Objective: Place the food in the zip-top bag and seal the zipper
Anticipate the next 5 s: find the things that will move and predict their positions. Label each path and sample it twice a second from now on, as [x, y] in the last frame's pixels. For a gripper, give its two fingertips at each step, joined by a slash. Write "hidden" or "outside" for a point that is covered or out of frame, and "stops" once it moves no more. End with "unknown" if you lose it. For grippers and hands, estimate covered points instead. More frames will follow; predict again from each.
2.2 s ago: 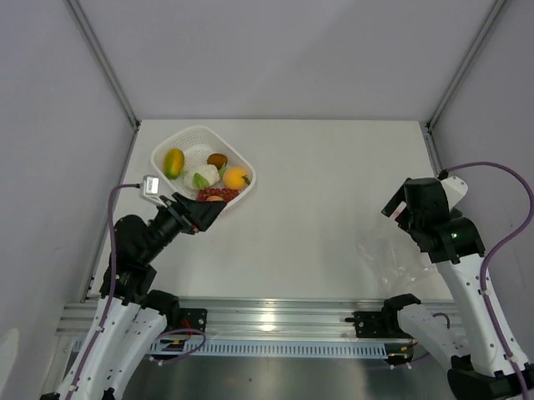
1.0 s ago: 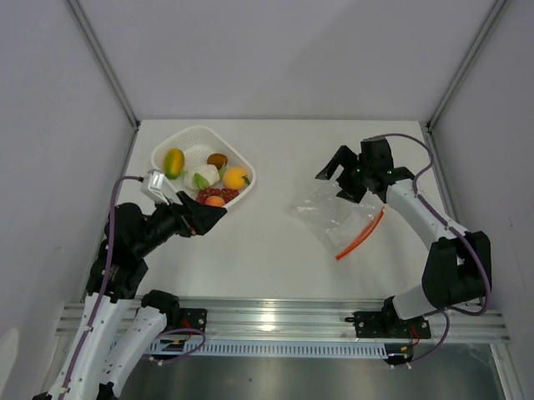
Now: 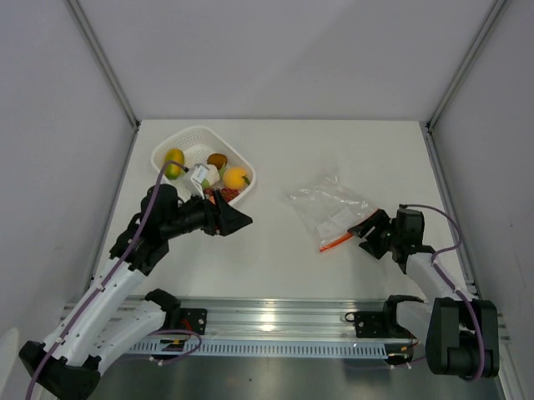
clear zip-top bag with orange zipper: [333, 211] [326, 206] [322, 203] [318, 210] [315, 216] [315, 219] [316, 216] [326, 213] [339, 217] [351, 225] [363, 235]
robot's left gripper: [237, 216]/[251, 219] [251, 221]/[265, 226] [265, 222]/[282, 231] [294, 217]/[315, 232] [305, 217]/[328, 232] [307, 223]/[330, 239] [321, 229]/[325, 232] [321, 219]/[321, 219] [332, 215]/[332, 215] [338, 218]/[338, 218] [326, 235]/[326, 235]
robot's right gripper: [350, 230]/[360, 242] [348, 222]/[351, 226] [347, 218]/[347, 218] [342, 208]/[342, 208] [337, 225]/[337, 225] [337, 224]/[337, 224] [339, 225]/[339, 225] [342, 220]/[360, 234] [345, 223]/[364, 236] [359, 221]/[359, 221] [364, 211]/[364, 211]

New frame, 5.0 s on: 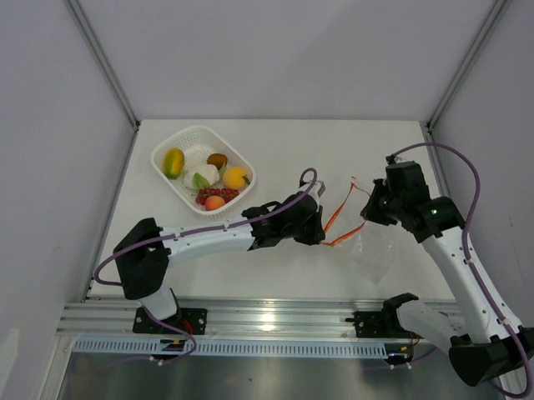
clear zip-top bag with orange zipper: [364, 236] [357, 238] [356, 237] [357, 237] [358, 236] [357, 234] [356, 233] [354, 233] [351, 233] [345, 232] [345, 233]
orange with green leaf: [235, 178] [235, 178] [235, 178] [235, 178] [235, 179] [234, 178] [232, 180] [232, 182] [257, 179] [307, 218] [316, 229]
robot's left gripper: [324, 236]/[324, 236] [301, 233]/[319, 238] [239, 180]/[265, 176] [225, 180]/[245, 165] [222, 183]/[241, 168] [222, 185]/[239, 171] [225, 183]/[241, 171] [220, 188]/[237, 177] [247, 180]/[265, 175] [299, 219]/[308, 226] [308, 228]/[316, 235]
robot's right gripper: [362, 213]/[362, 213] [345, 228]/[345, 228] [339, 228]/[339, 228] [336, 227]/[336, 227] [337, 230]/[337, 230] [336, 229]/[336, 229] [334, 228]/[334, 228] [333, 228]/[333, 228] [332, 227]/[332, 227] [326, 226]/[326, 226] [327, 230]/[327, 230]

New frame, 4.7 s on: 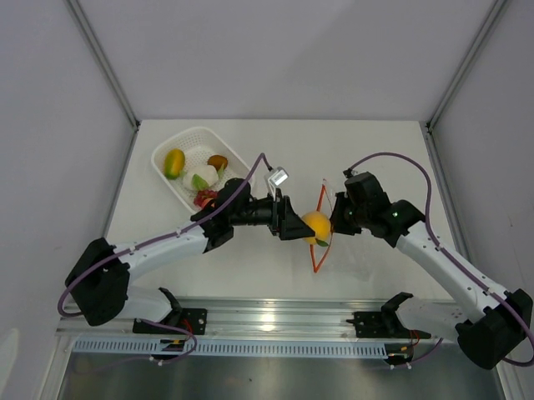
clear zip-top bag with orange zipper: [345, 233] [345, 233] [326, 206] [322, 218] [326, 228] [329, 232] [333, 235] stops
orange with green leaf: [315, 227] [316, 230] [313, 231] [310, 223] [320, 236] [331, 246] [336, 249] stops
robot's left gripper: [307, 225]/[315, 233] [307, 230]/[315, 236] [305, 239]/[319, 245] [296, 231]/[314, 236] [299, 233]/[316, 238] [275, 209]/[298, 220] [214, 177]/[241, 169] [199, 189]/[224, 177] [196, 205]/[219, 192] [198, 211]/[219, 199] [203, 212]/[217, 204]
robot's right gripper: [326, 227]/[326, 227] [328, 228]/[328, 228] [311, 216]/[311, 216] [309, 220]/[309, 220] [310, 220]/[310, 220] [316, 222]/[316, 222] [322, 226]/[322, 226] stops

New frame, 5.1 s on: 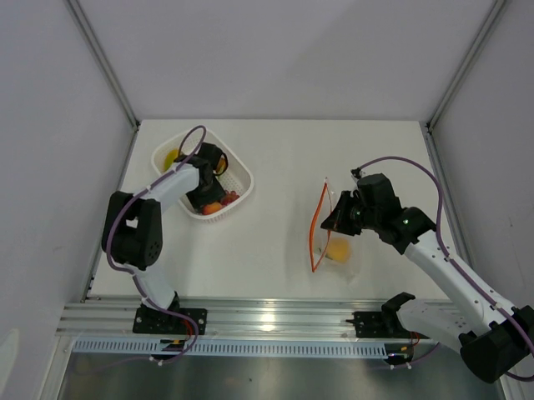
clear zip-top bag with orange zipper: [335, 235] [336, 234] [336, 234] [335, 232] [329, 226] [323, 236] [325, 234] [325, 234] [325, 234] [324, 235] [329, 234]
orange with green leaf: [337, 250] [338, 249] [339, 250] [338, 248] [333, 239] [327, 252] [330, 248] [330, 248] [330, 247] stops
peach: [212, 207] [222, 198] [271, 211] [308, 230] [317, 239] [312, 239] [318, 256] [318, 256] [318, 256] [317, 255] [321, 253]
robot's left gripper: [204, 211]/[218, 203] [207, 192]/[223, 184] [267, 212]/[280, 215] [308, 224]/[317, 229] [311, 232]/[323, 235] [300, 228]/[321, 234] [291, 211]/[314, 220] [291, 221]/[309, 227] [298, 219]/[318, 227] [302, 223]/[305, 225] [308, 221]/[308, 221]
robot's right gripper: [322, 225]/[322, 225] [324, 224]/[324, 224] [325, 224]/[325, 224] [322, 225]/[322, 225] [321, 219]/[321, 219] [319, 221]/[319, 221] [319, 225]/[319, 225] [319, 226]/[319, 226] [321, 226]/[321, 226] [326, 227]/[326, 227] [337, 227]/[337, 227]

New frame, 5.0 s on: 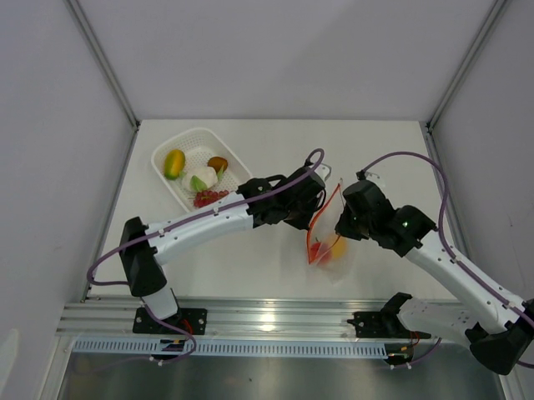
clear zip-top bag with orange zipper: [330, 234] [337, 235] [339, 236] [340, 231] [340, 226] stops
orange with green leaf: [335, 247] [340, 248] [346, 248] [341, 240] [336, 229] [338, 227] [339, 228] [342, 227] [346, 227] stops
peach: [321, 252] [327, 254] [331, 254] [335, 250] [338, 243] [341, 242] [344, 244] [346, 243] stops
robot's left gripper: [308, 221]/[308, 221] [311, 220]/[320, 225] [327, 231]/[327, 231] [316, 210]/[316, 210] [307, 215]/[307, 215] [313, 218]/[318, 219] [292, 195]/[316, 201] [215, 161]/[244, 154] [196, 183]/[216, 163] [192, 195]/[202, 170] [197, 194]/[205, 170]
robot's right gripper: [337, 227]/[337, 227] [338, 226]/[338, 226] [341, 226]/[341, 226] [367, 231]/[367, 231] [377, 225]/[377, 225] [374, 223]/[374, 223] [366, 217]/[366, 217] [362, 216]/[362, 216] [357, 216]/[357, 216] stops

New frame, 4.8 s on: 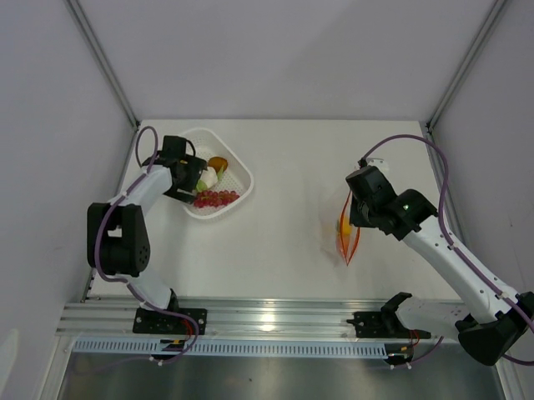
clear zip-top bag with orange zipper: [341, 225] [341, 226] [341, 227] [338, 224] [337, 220] [338, 218] [338, 218] [344, 220] [334, 220] [327, 225] [329, 230]
orange with green leaf: [347, 227] [347, 228] [346, 228] [341, 226] [336, 224] [337, 226] [336, 224] [354, 225] [339, 228] [335, 225] [344, 228]
white cauliflower with green leaves: [200, 179] [201, 178] [202, 176] [206, 157] [266, 166] [300, 180] [318, 209] [325, 211] [326, 214] [319, 226] [321, 236]
robot's left gripper: [196, 196]/[205, 172] [197, 191]/[205, 170] [198, 185]/[204, 170] [194, 170]/[201, 155] [251, 170]/[261, 162] [283, 184]/[291, 186] [301, 211]/[308, 213] [308, 211]/[320, 213] [308, 211]/[321, 215] [310, 217]/[324, 222] [293, 202]/[321, 213]
robot's right gripper: [357, 217]/[357, 217] [354, 217]/[354, 217] [353, 218]/[353, 218] [352, 217]/[352, 217] [351, 209]/[351, 209] [352, 209]/[352, 209] [350, 207]/[350, 207] [347, 207]/[347, 207] [344, 207]/[344, 207] stops

